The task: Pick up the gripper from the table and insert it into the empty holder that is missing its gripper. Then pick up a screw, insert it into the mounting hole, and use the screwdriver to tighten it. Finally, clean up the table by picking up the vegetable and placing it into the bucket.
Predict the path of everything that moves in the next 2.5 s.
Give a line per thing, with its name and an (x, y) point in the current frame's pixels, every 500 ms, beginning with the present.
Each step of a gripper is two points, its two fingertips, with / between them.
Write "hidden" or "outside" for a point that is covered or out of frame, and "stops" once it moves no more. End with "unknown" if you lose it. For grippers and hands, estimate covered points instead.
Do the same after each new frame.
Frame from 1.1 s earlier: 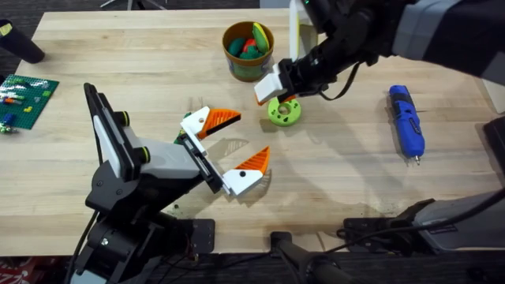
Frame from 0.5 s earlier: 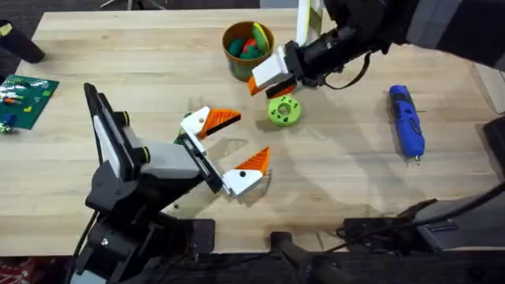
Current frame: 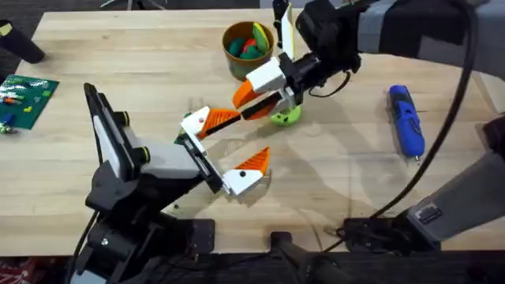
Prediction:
right gripper: (236, 108)/(245, 118) (222, 121)/(235, 130) (220, 121)/(232, 126) (217, 118)/(226, 122) stops

